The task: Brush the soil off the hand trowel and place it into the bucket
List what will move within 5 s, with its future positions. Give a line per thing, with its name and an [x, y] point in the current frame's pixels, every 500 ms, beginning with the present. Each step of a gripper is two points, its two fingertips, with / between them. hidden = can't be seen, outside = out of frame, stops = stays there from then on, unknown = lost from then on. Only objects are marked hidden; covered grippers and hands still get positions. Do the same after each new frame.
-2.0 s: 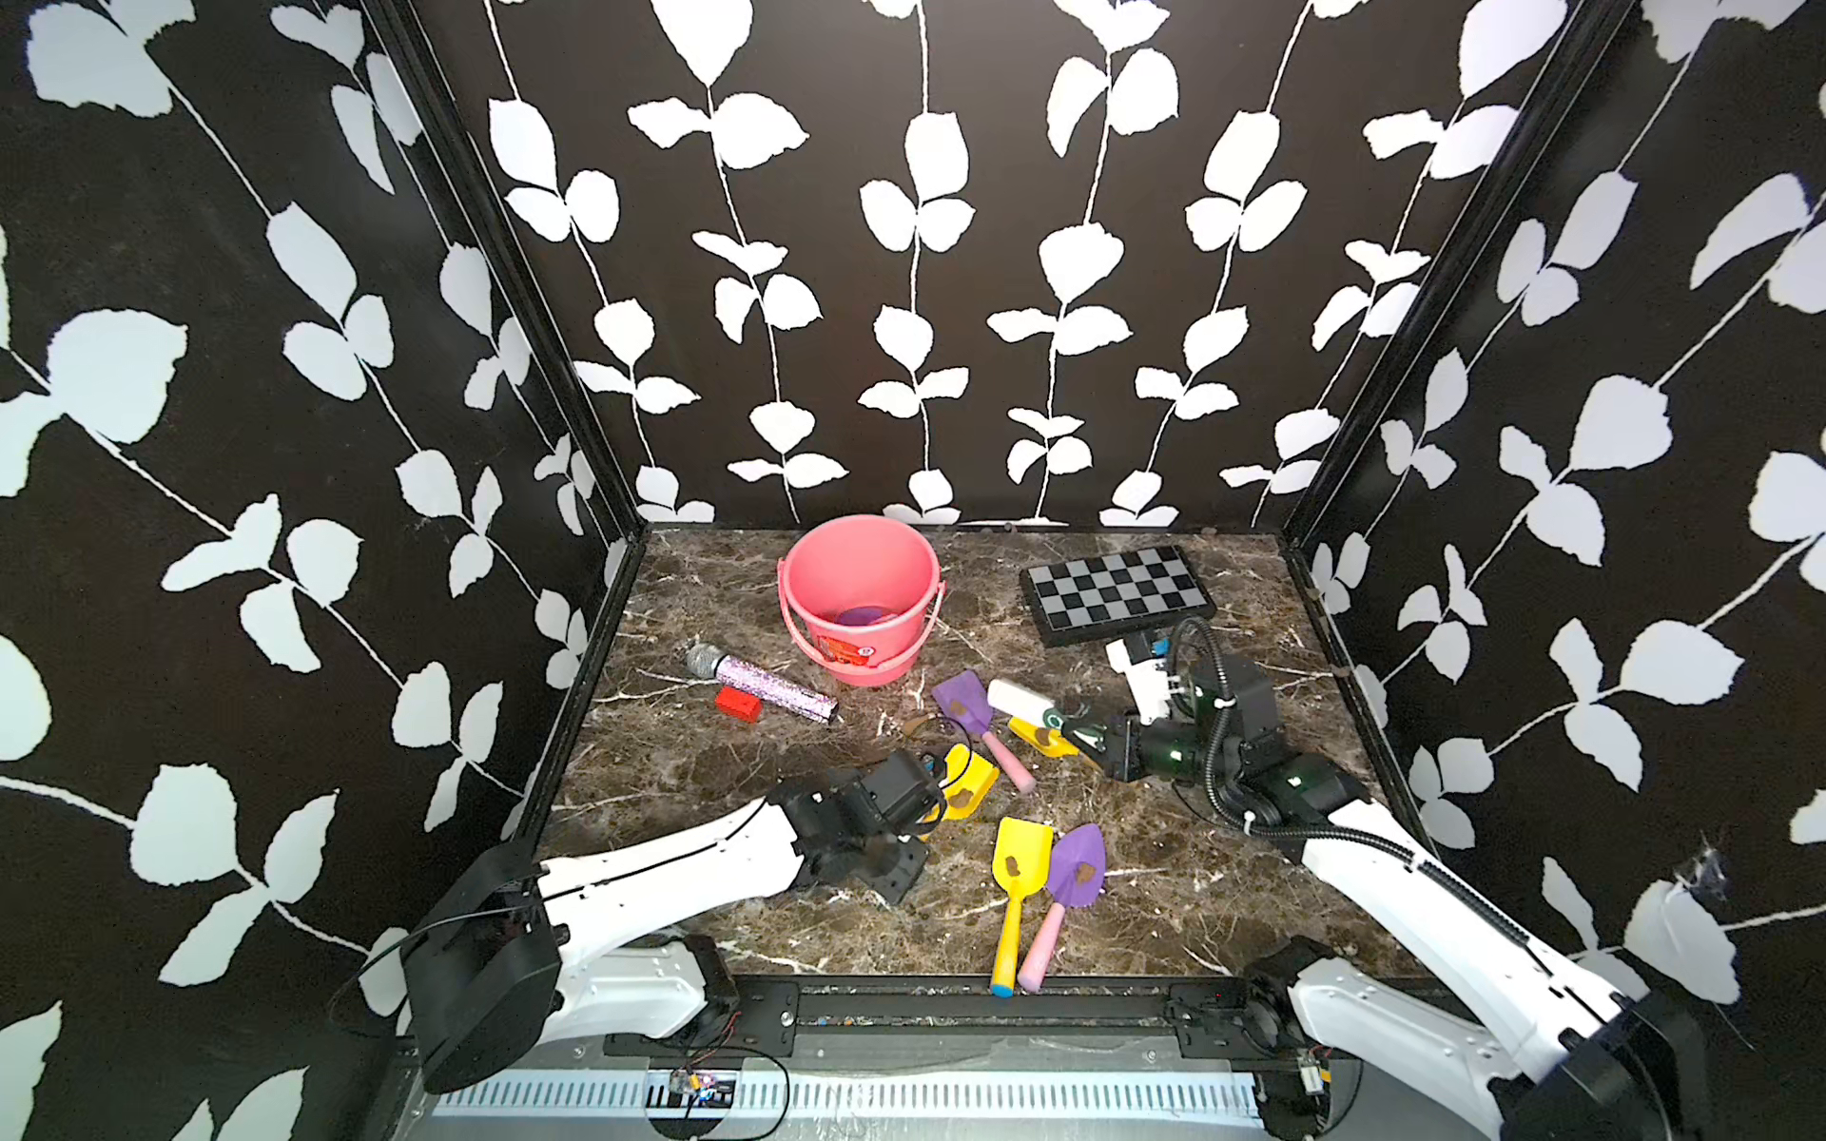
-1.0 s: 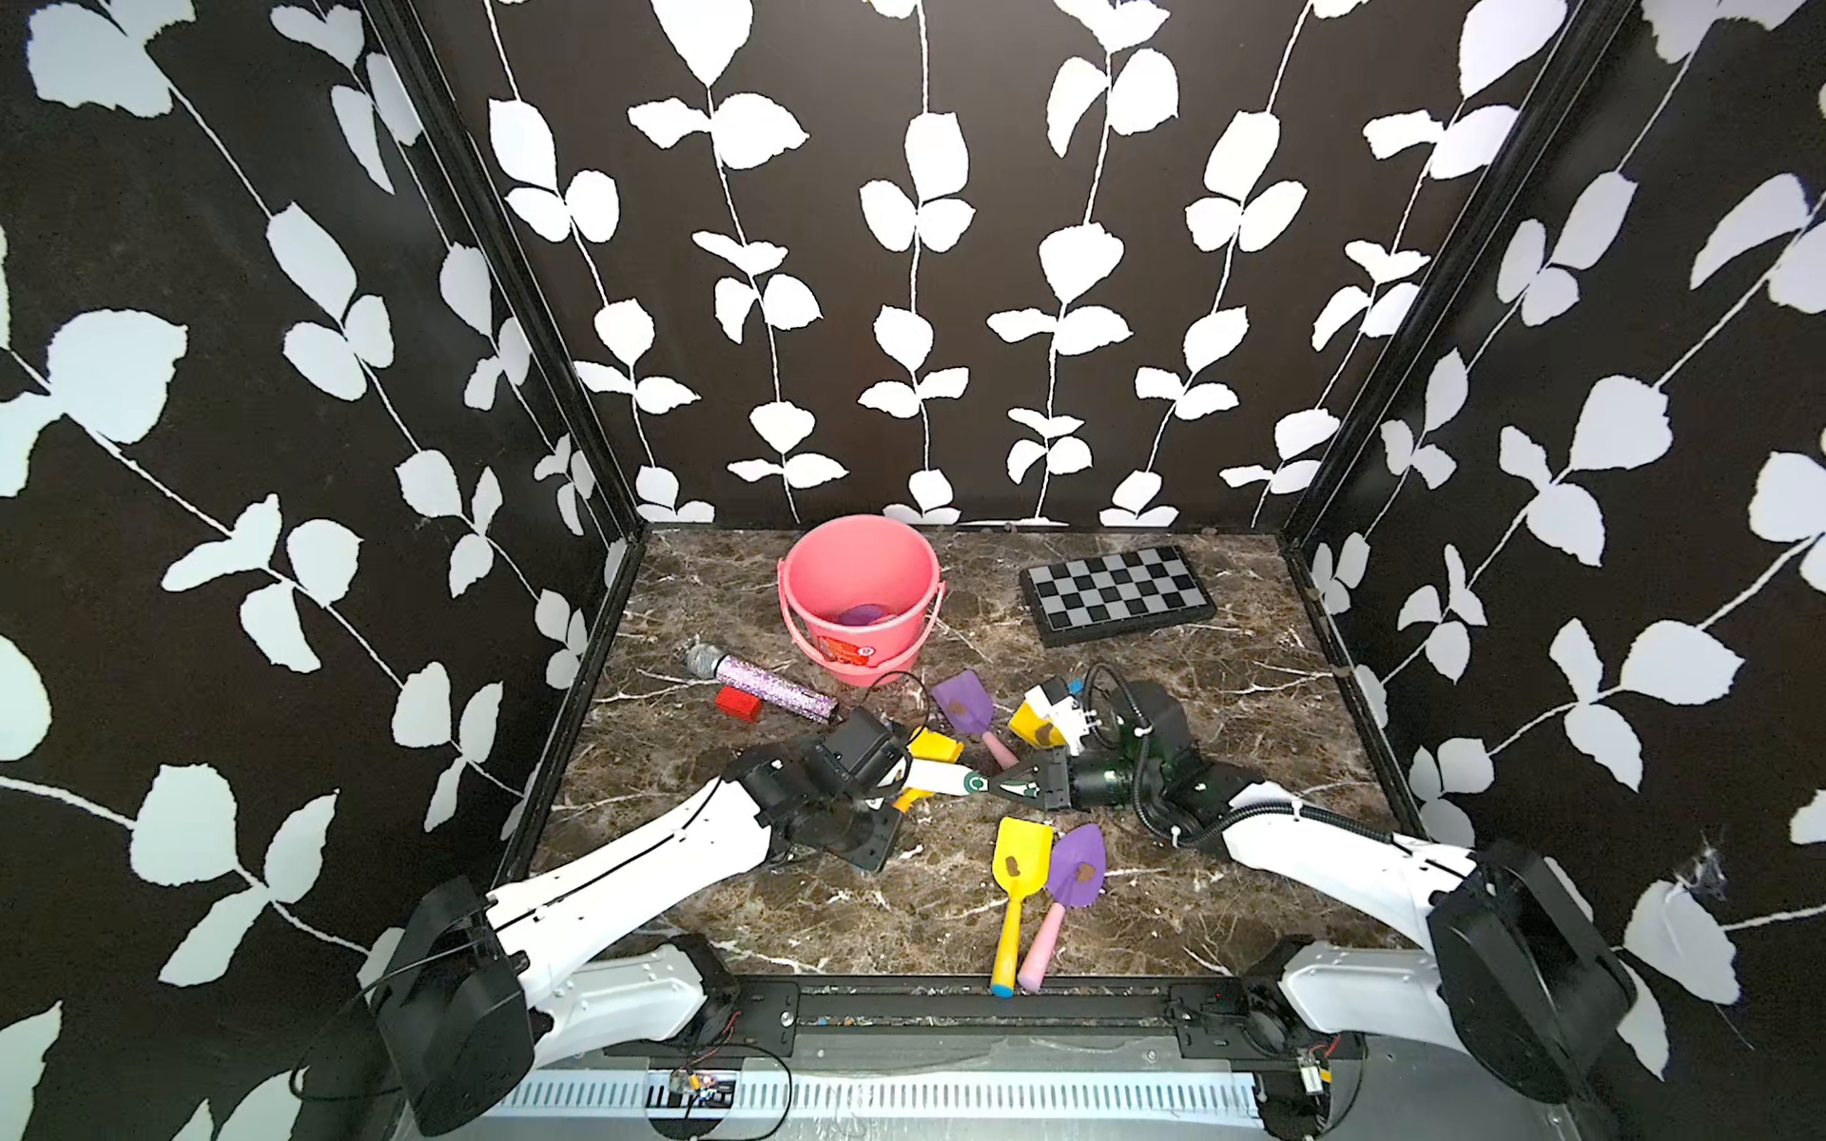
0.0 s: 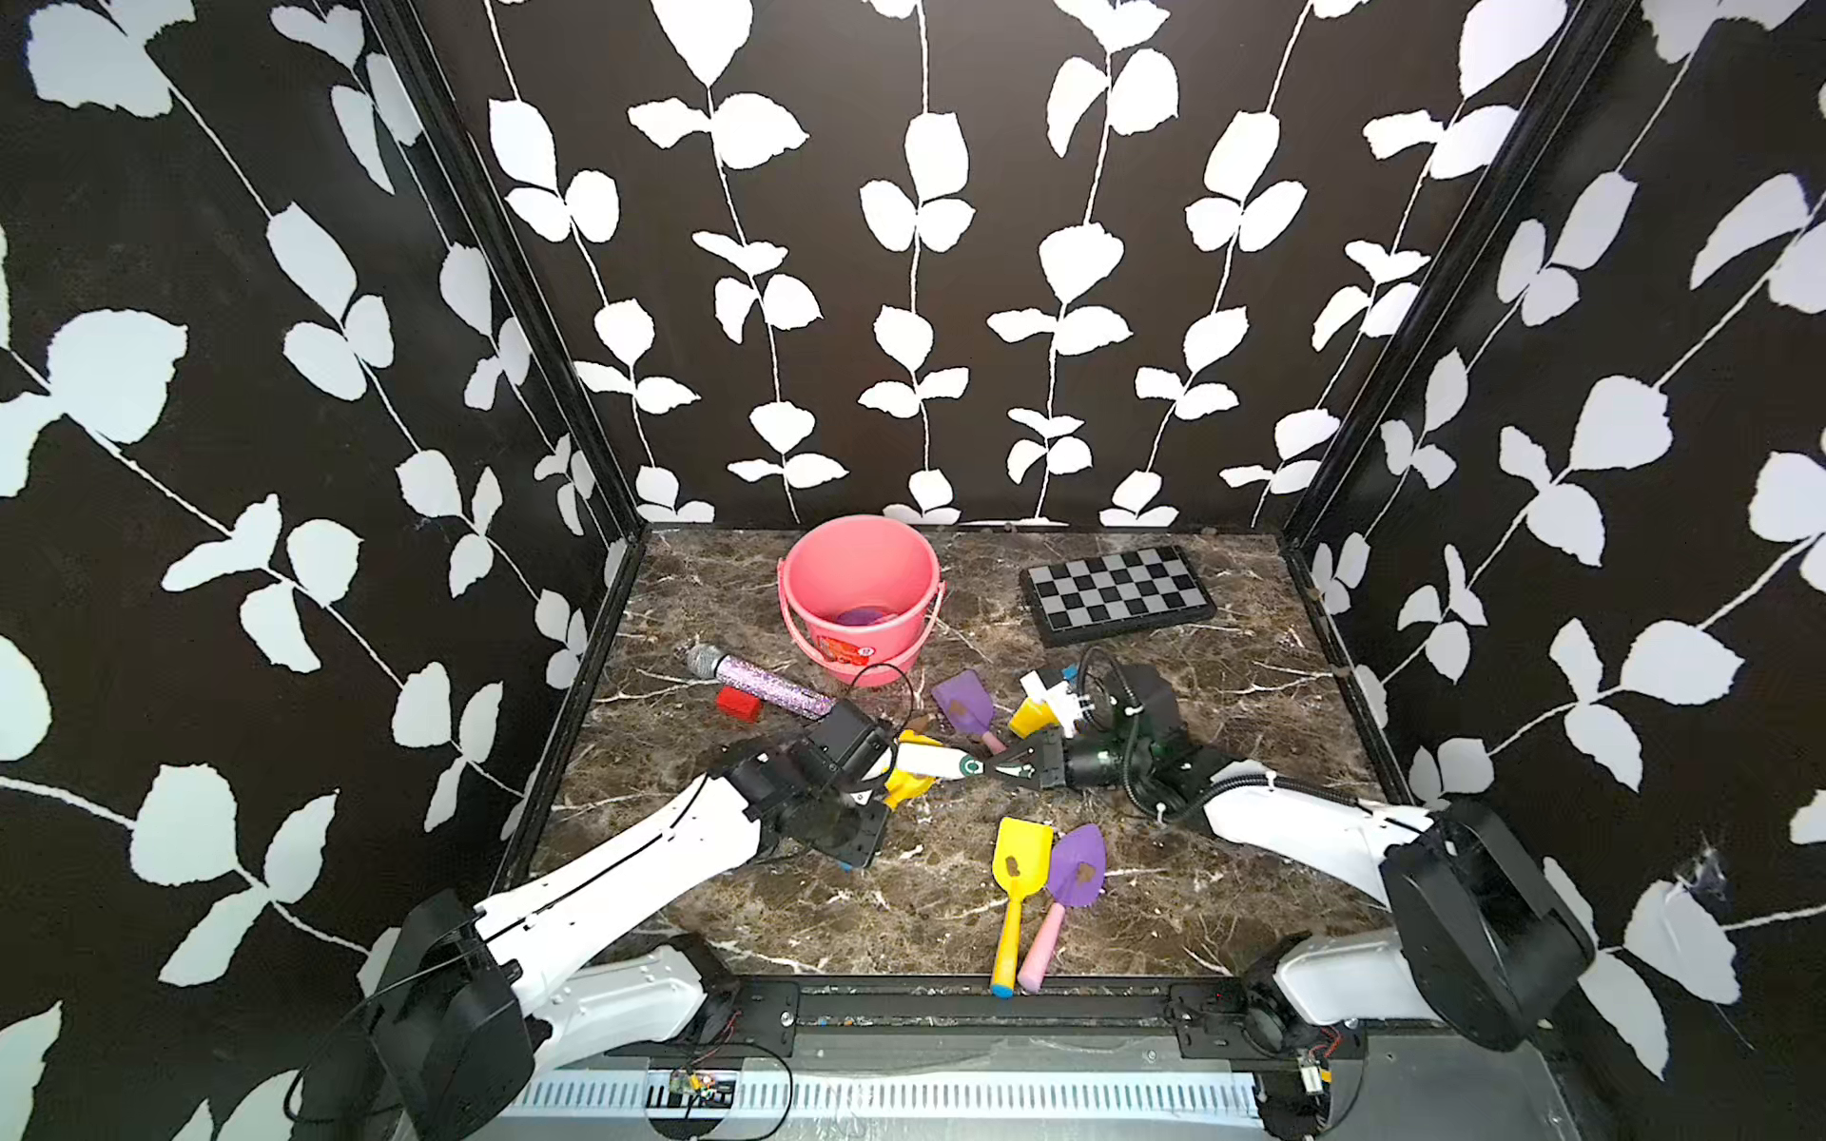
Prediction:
white and green brush: [967, 764] [959, 767] [962, 767] [963, 753] [951, 754] [955, 750] [970, 735] [968, 733] [967, 730] [959, 749] [991, 734]
right gripper: [987, 759]/[987, 773] [979, 762]/[979, 776] [984, 763]/[982, 778] [984, 750]/[981, 764] [970, 750]/[967, 764] [973, 745]/[970, 759] [990, 733]/[986, 747] [988, 731]/[984, 746] [987, 730]/[982, 745] [979, 745]/[976, 759] [1011, 730]/[1008, 744]

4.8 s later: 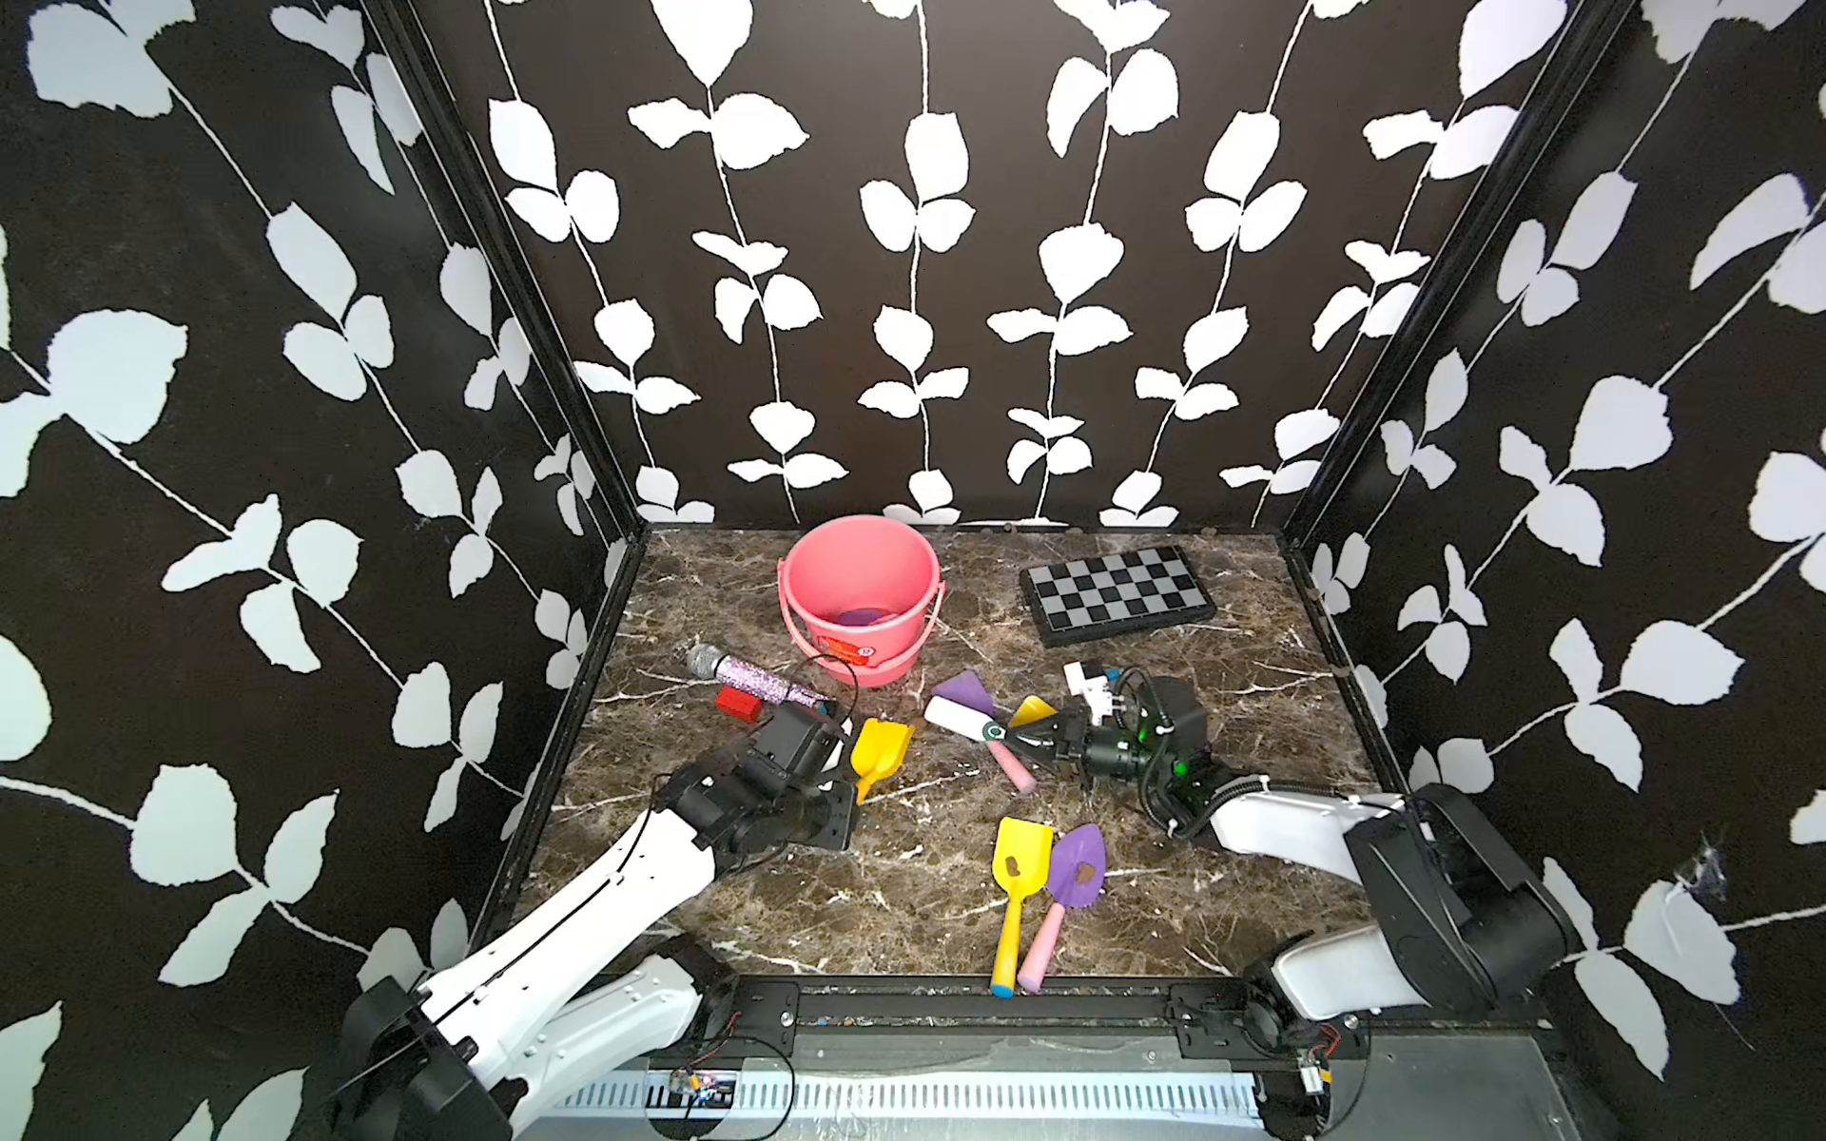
white and green brush: [990, 730] [993, 739] [970, 799] [939, 808] [936, 793] [942, 809] [947, 789] [931, 801] [949, 794] [936, 790] [959, 784]
right gripper: [1010, 727]/[1007, 742] [1013, 733]/[1010, 747] [990, 793]/[987, 807] [959, 803]/[956, 817] [956, 787]/[953, 802] [962, 803]/[959, 817] [964, 783]/[961, 797] [951, 795]/[948, 809] [966, 788]/[963, 802] [953, 784]/[950, 799] [976, 782]/[973, 796]

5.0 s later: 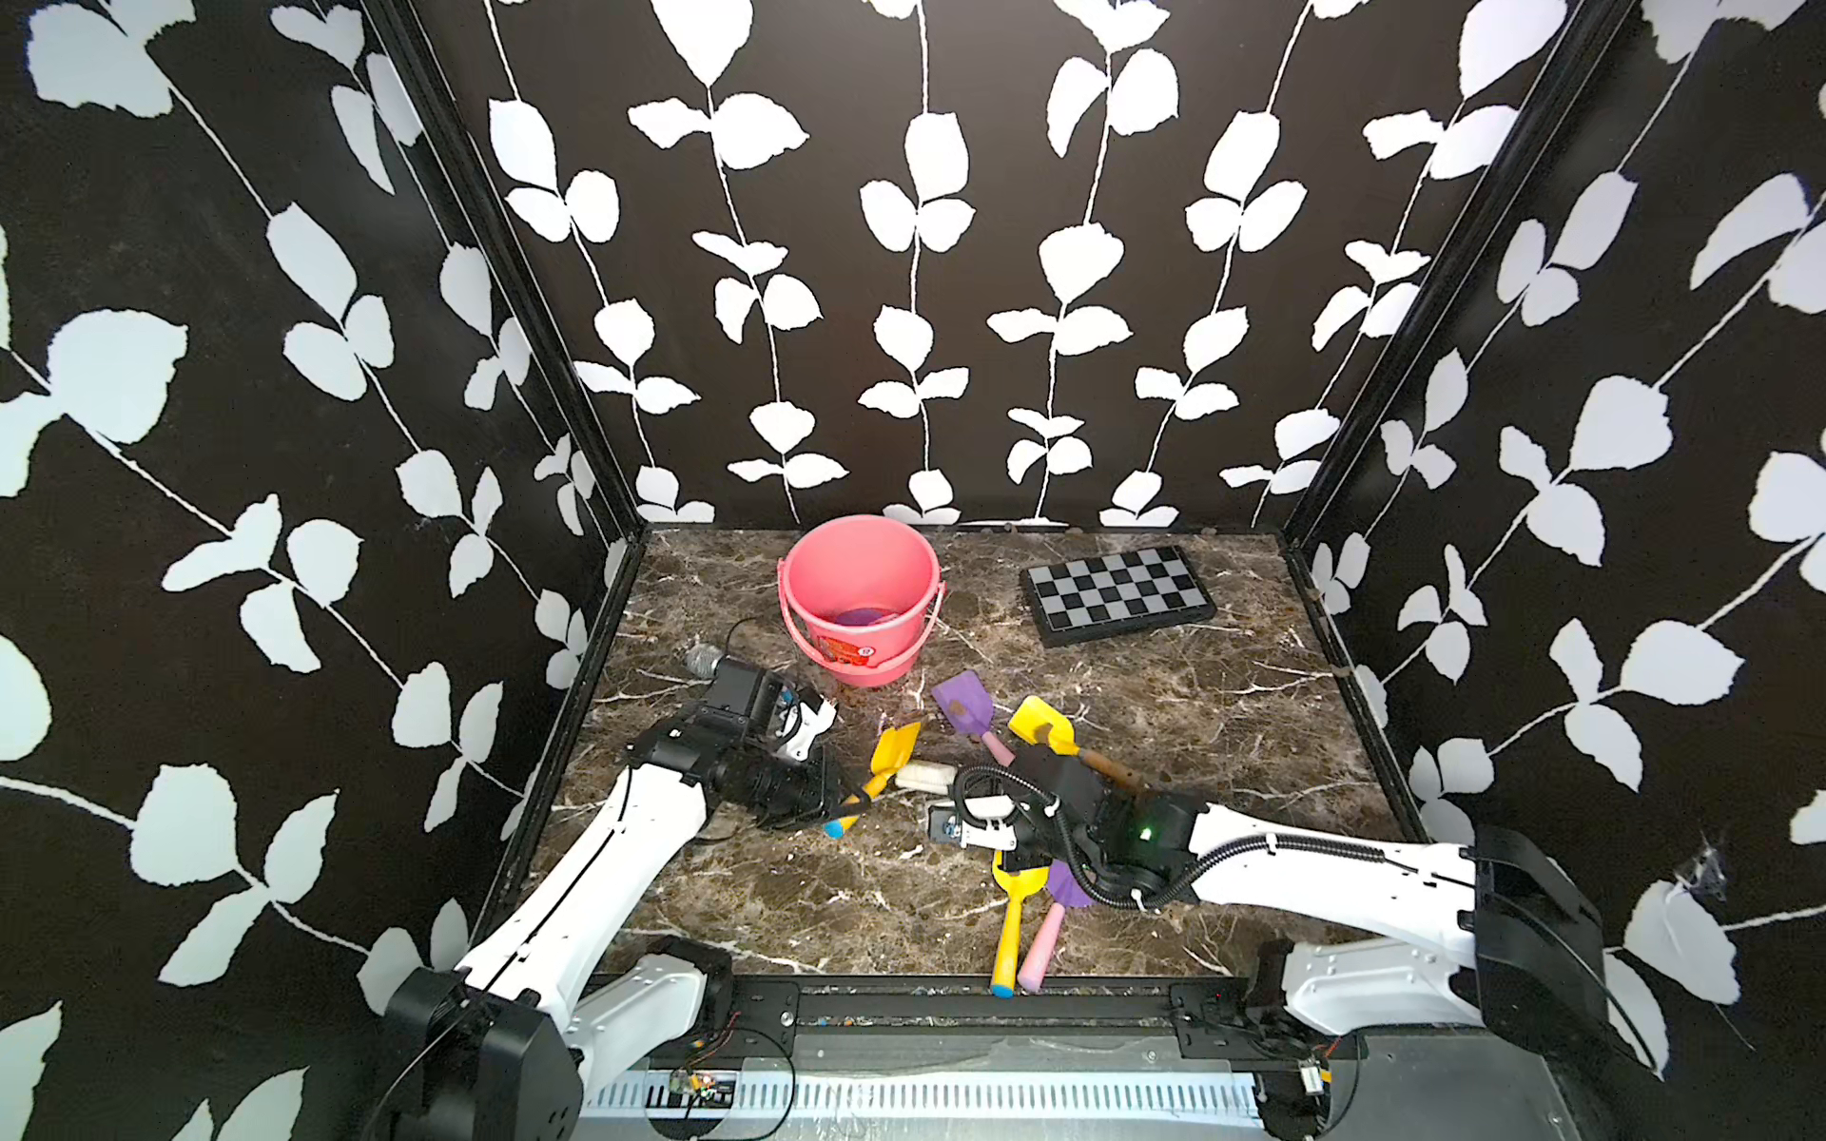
yellow trowel with blue-tipped handle: [882, 770] [882, 784] [882, 787] [879, 790] [873, 793] [867, 793] [879, 791] [894, 788] [874, 751] [846, 648] [847, 581]
white and green brush: [959, 784] [962, 779] [954, 798] [967, 756] [959, 802] [959, 779] [965, 787] [968, 783] [996, 737] [1015, 722] [1011, 736]
left gripper: [856, 796]/[867, 807] [853, 810]/[864, 822] [853, 812]/[864, 824] [853, 816]/[864, 827] [847, 819]/[859, 830] [842, 824]/[853, 836] [853, 821]/[865, 832] [868, 819]/[879, 831] [846, 786]/[858, 798] [818, 683]/[830, 696] [824, 606]/[838, 617]
right gripper: [976, 782]/[973, 796] [979, 779]/[970, 793] [974, 800]/[965, 812] [987, 759]/[979, 773] [976, 804]/[970, 816] [976, 779]/[970, 793] [983, 788]/[976, 802] [986, 787]/[977, 798] [1015, 742]/[1007, 754] [1032, 726]/[1024, 739] [1028, 739]/[1020, 753]

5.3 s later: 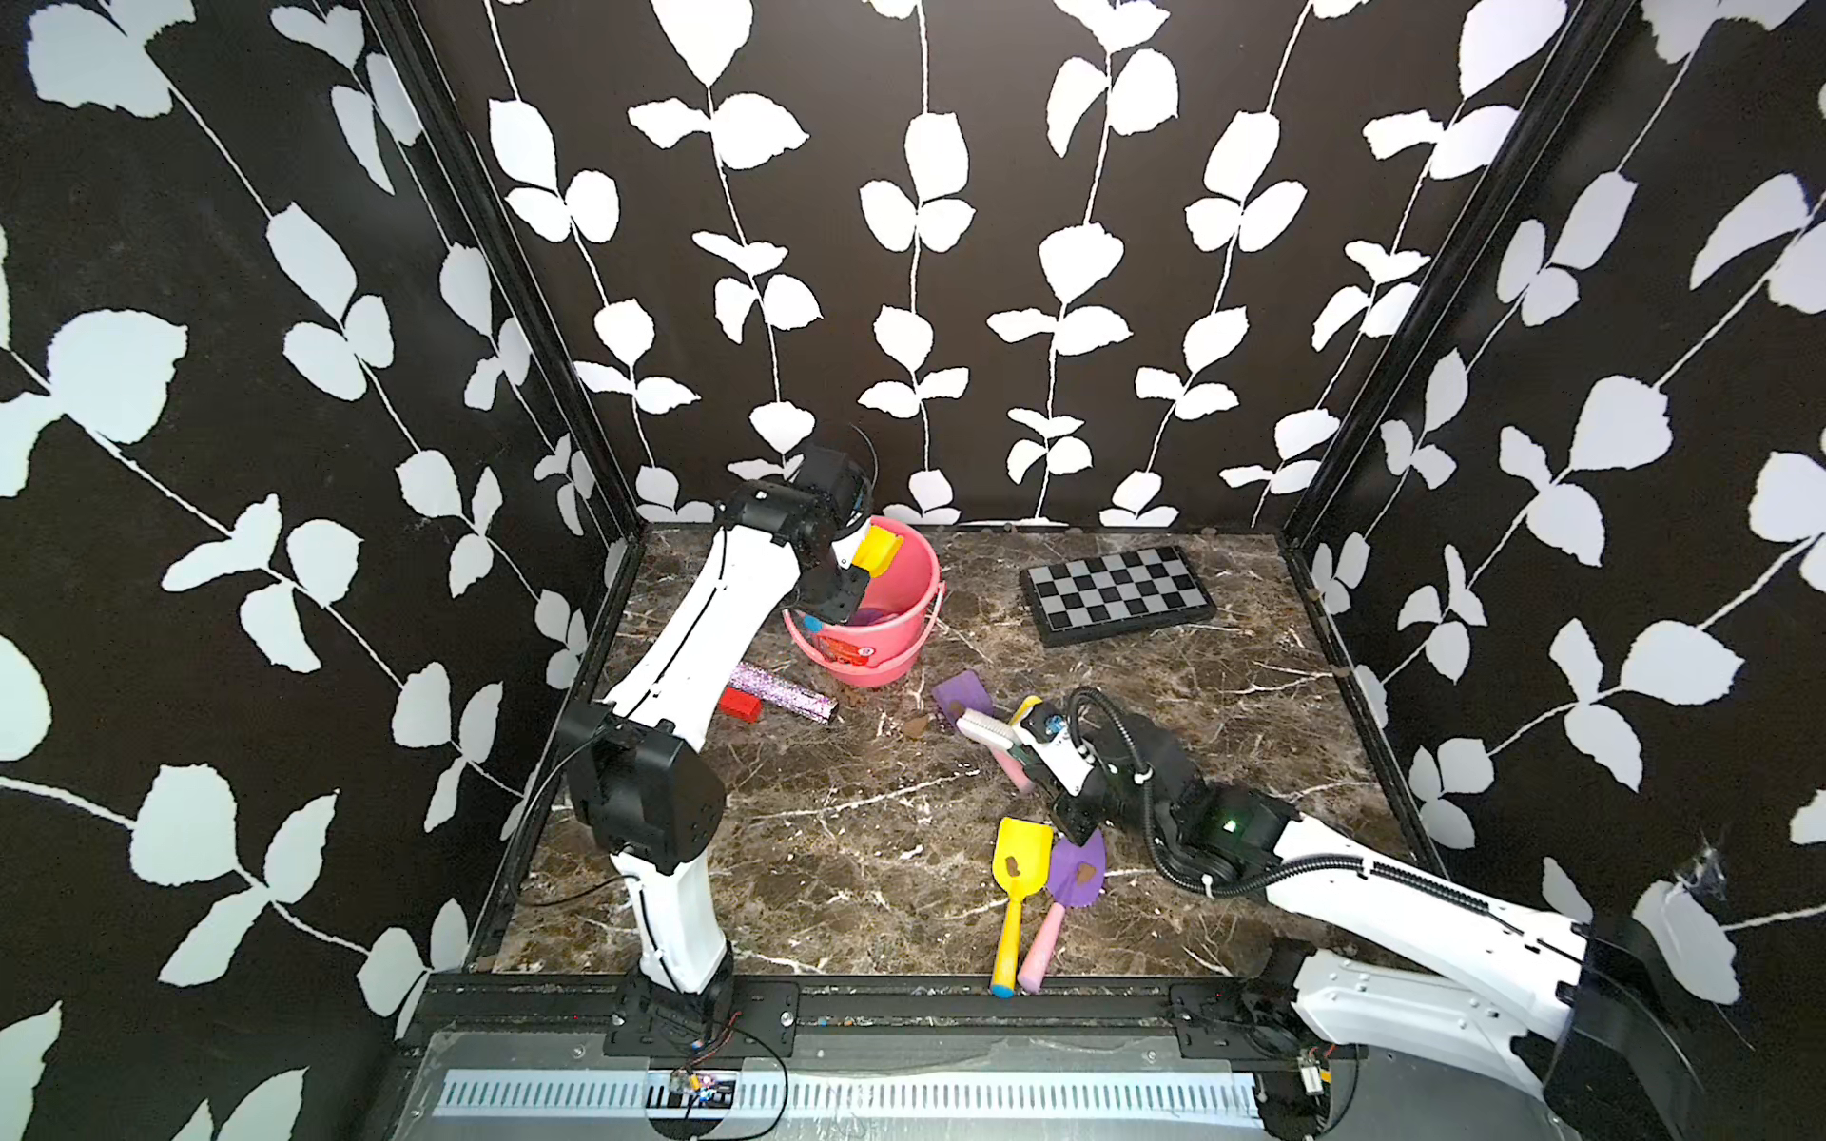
white and green brush: [1013, 745] [1011, 754] [1010, 762] [1011, 762] [1029, 746] [1080, 711] [1121, 698] stops
left gripper: [836, 590]/[850, 602] [842, 584]/[856, 596] [848, 579]/[862, 590] [849, 578]/[867, 591] [845, 575]/[876, 590] [879, 624]/[909, 636] [941, 707]/[970, 720] [966, 726]/[997, 739] [987, 742]/[1017, 753] [984, 743]/[1007, 753] [975, 742]/[991, 751]
right gripper: [1030, 747]/[1021, 762] [1028, 757]/[1020, 771] [1027, 764]/[1019, 779] [1028, 764]/[1019, 779] [1046, 750]/[1037, 763] [1096, 718]/[1087, 729] [1135, 706]/[1124, 715] stops

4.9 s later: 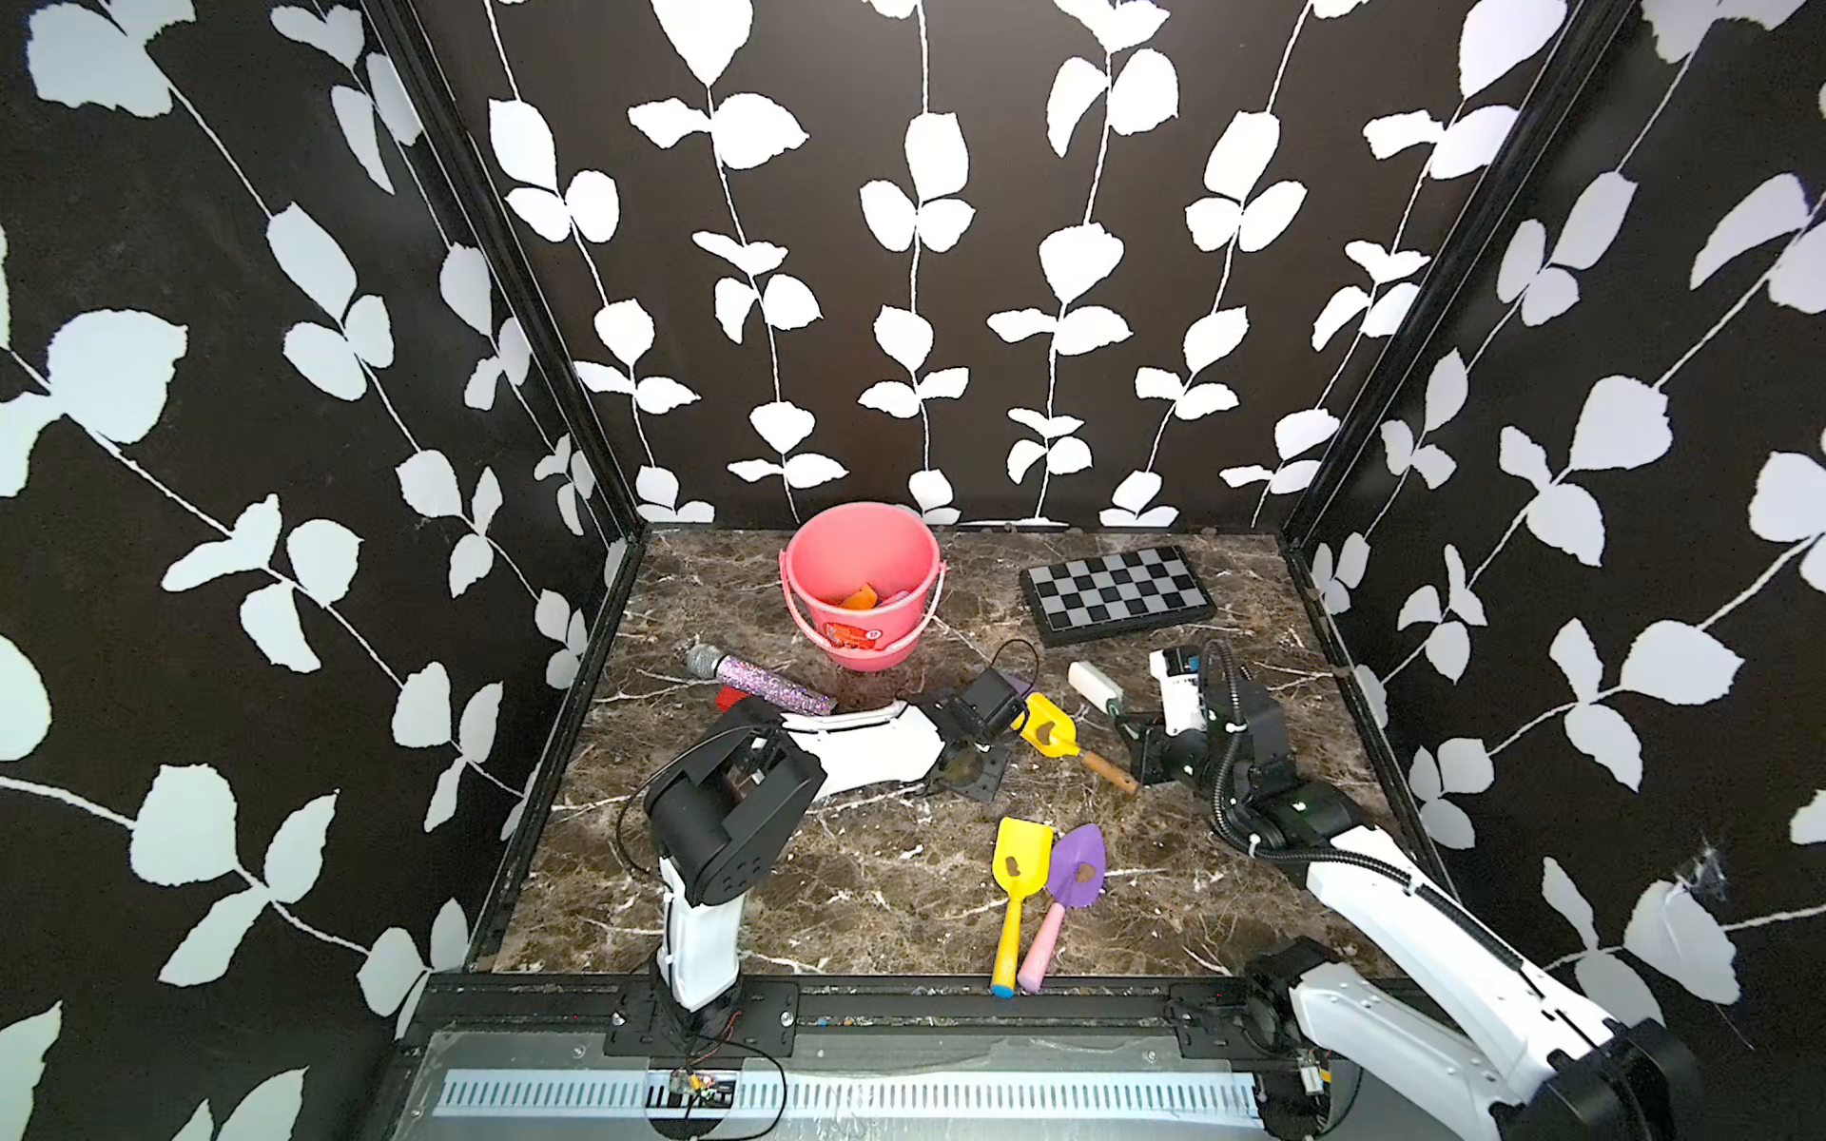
square purple trowel with pink handle: [981, 725] [970, 723] [944, 737] [937, 747] [926, 745] [922, 738] stops
white and green brush: [1113, 705] [1078, 712] [1014, 722] [997, 727] [998, 720] [990, 723] [988, 723] [976, 728] [970, 732] [988, 708] [971, 731]
left gripper: [981, 745]/[999, 753] [946, 745]/[960, 754] [912, 755]/[926, 767] [906, 761]/[920, 772] [898, 759]/[912, 771] stops
right gripper: [1127, 710]/[1116, 722] [1094, 715]/[1085, 728] [1034, 722]/[1029, 736] [1017, 726]/[1011, 741] [1018, 718]/[1013, 732] [1011, 722]/[1006, 736] [1009, 722]/[1004, 736] [999, 726]/[993, 741] [993, 730]/[987, 745] [1011, 707]/[1005, 722] [993, 729]/[988, 743]

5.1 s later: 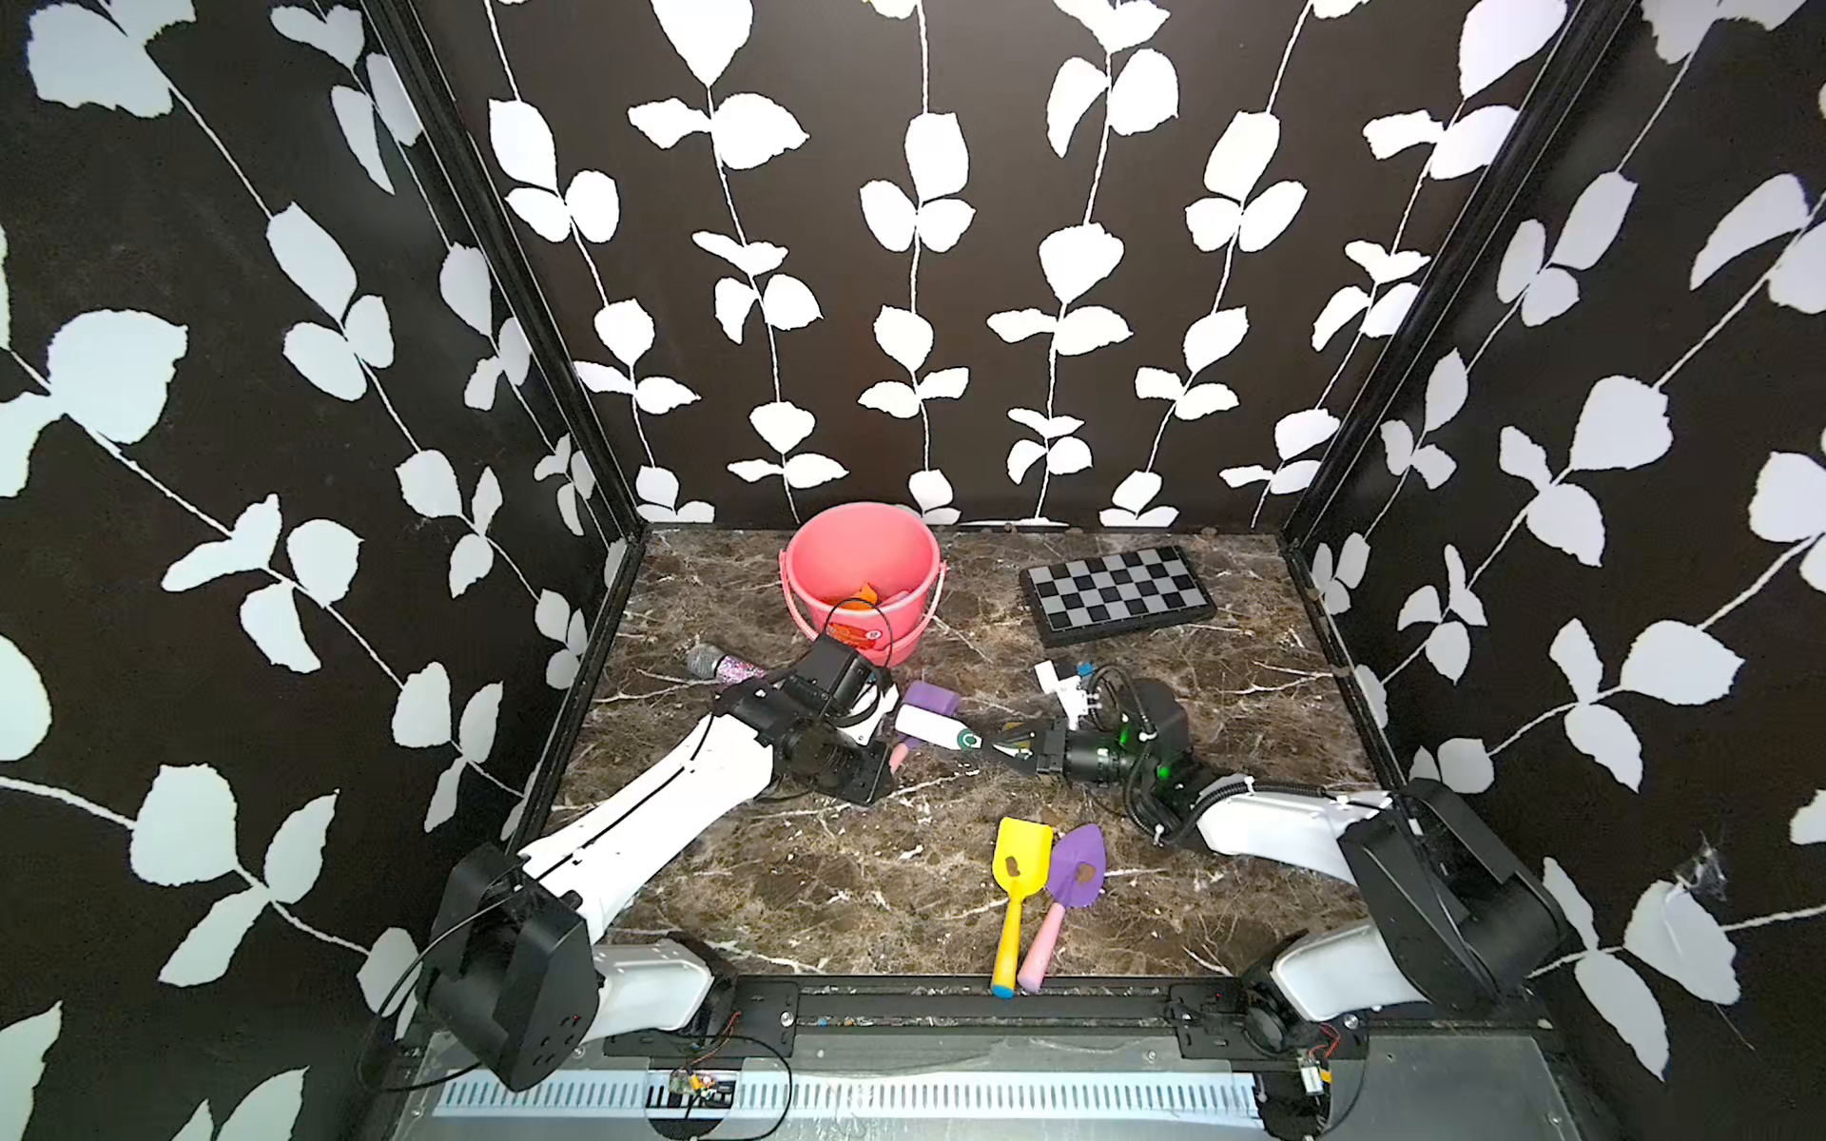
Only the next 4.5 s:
square purple trowel with pink handle: [916, 727] [906, 721] [885, 710] [876, 736] [882, 753] stops
white and green brush: [964, 739] [1021, 698] [1024, 730] [962, 827] [936, 804] [945, 788] stops
left gripper: [885, 753]/[899, 764] [874, 751]/[889, 760] [853, 745]/[867, 753] [856, 767]/[867, 779] [864, 782]/[876, 793] stops
right gripper: [987, 736]/[981, 750] [1042, 699]/[1037, 714] [1044, 733]/[1038, 747] [979, 824]/[976, 839] [956, 799]/[953, 813] [963, 784]/[960, 799] stops

